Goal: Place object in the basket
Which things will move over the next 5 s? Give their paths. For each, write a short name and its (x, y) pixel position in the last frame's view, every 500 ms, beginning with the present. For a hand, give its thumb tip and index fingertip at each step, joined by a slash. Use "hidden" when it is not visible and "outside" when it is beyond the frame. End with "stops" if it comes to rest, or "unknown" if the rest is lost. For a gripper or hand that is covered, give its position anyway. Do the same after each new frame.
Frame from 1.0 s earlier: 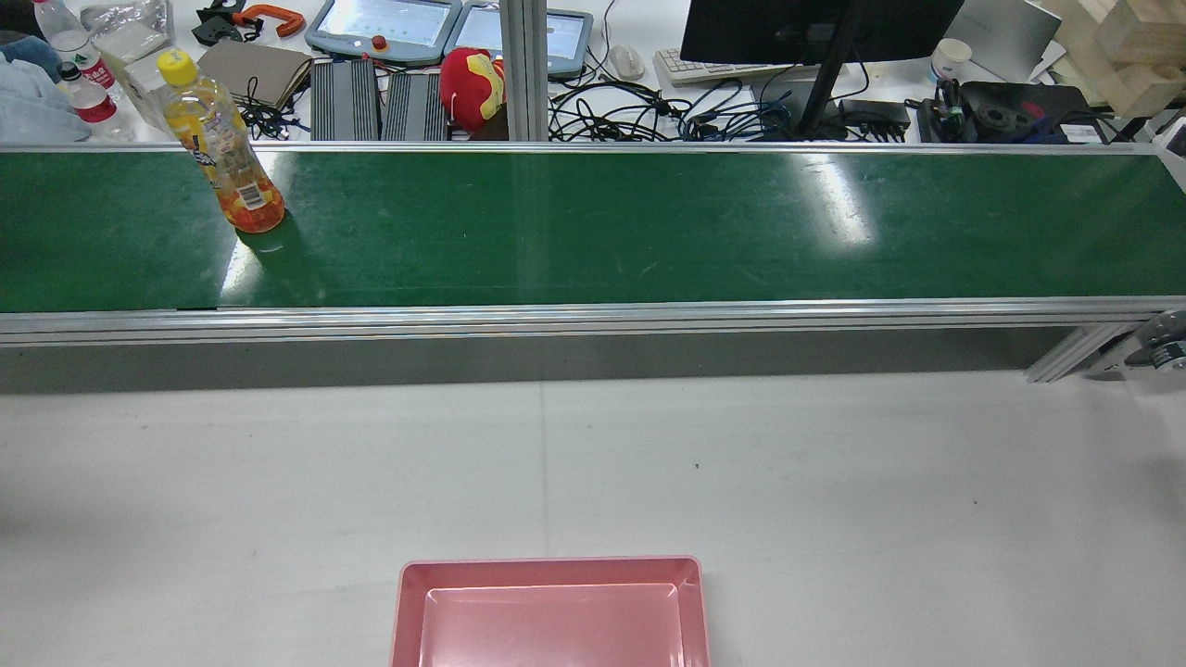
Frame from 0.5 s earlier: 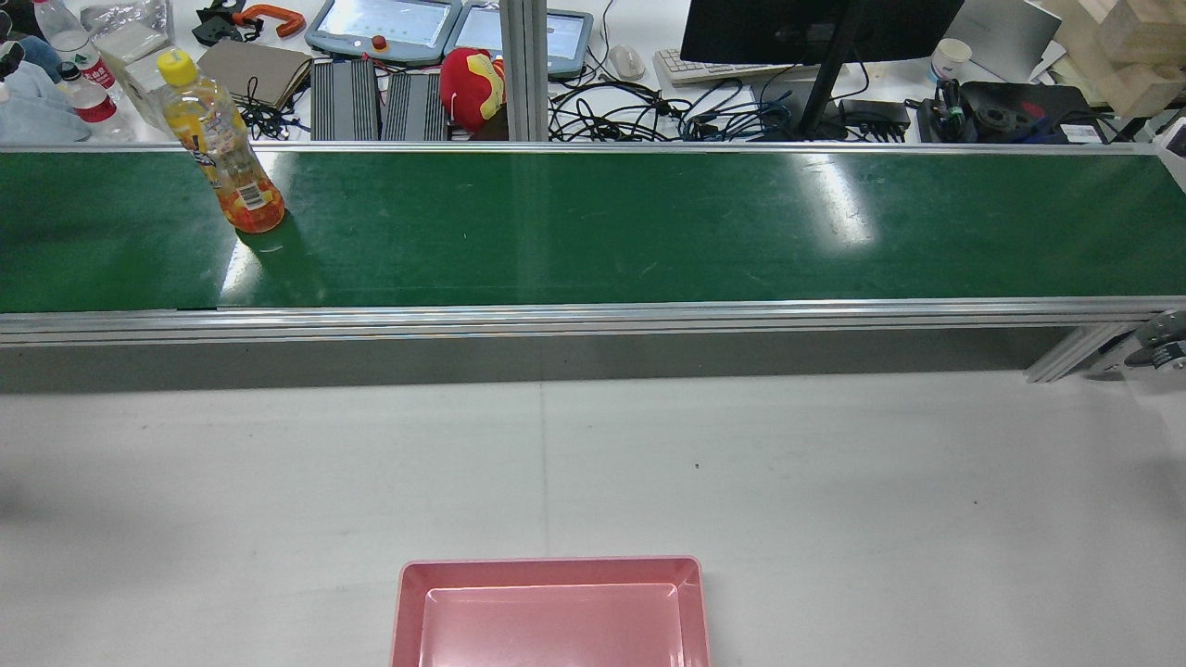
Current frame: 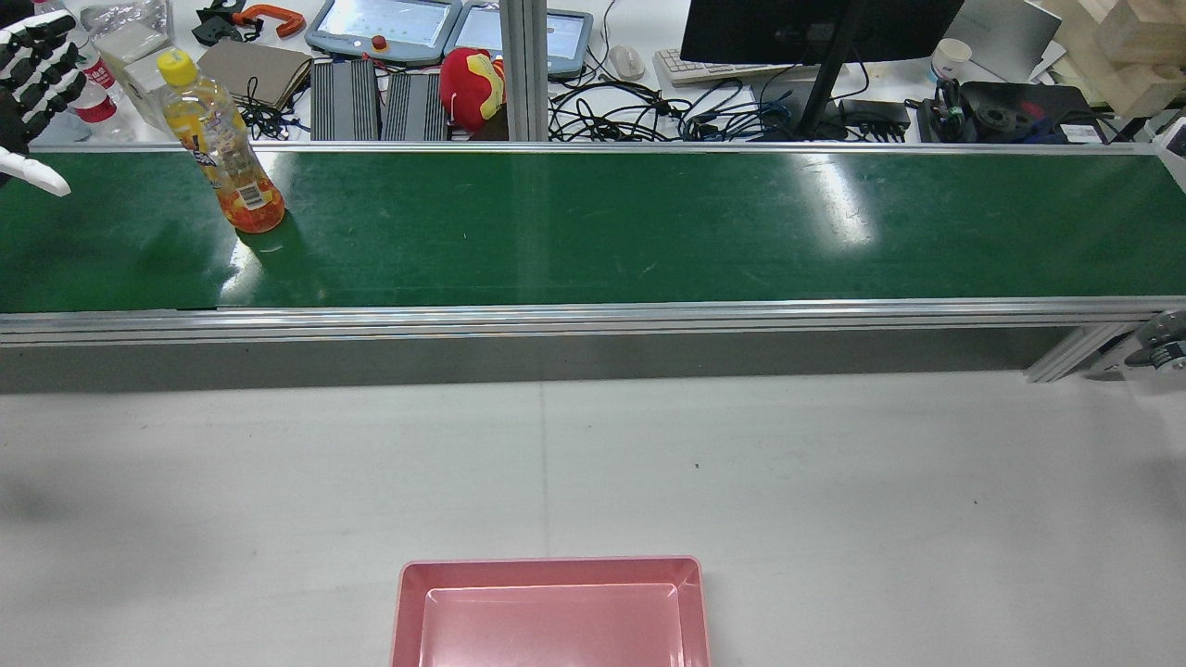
yellow-capped drink bottle: (222, 150) (222, 150) (222, 150) (224, 151) (231, 152) (267, 188) (396, 327) (517, 533) (542, 632) (545, 665) (591, 663)
five-fingered robot hand: (67, 191)/(72, 20) (148, 217)/(167, 54) (201, 200)/(218, 63) (244, 178)/(258, 77) (253, 157)/(268, 111) (280, 220)/(306, 190) (391, 382)/(426, 357) (493, 606)/(534, 585) (504, 665)/(579, 661) (485, 665)/(615, 644) (495, 665)/(637, 574)

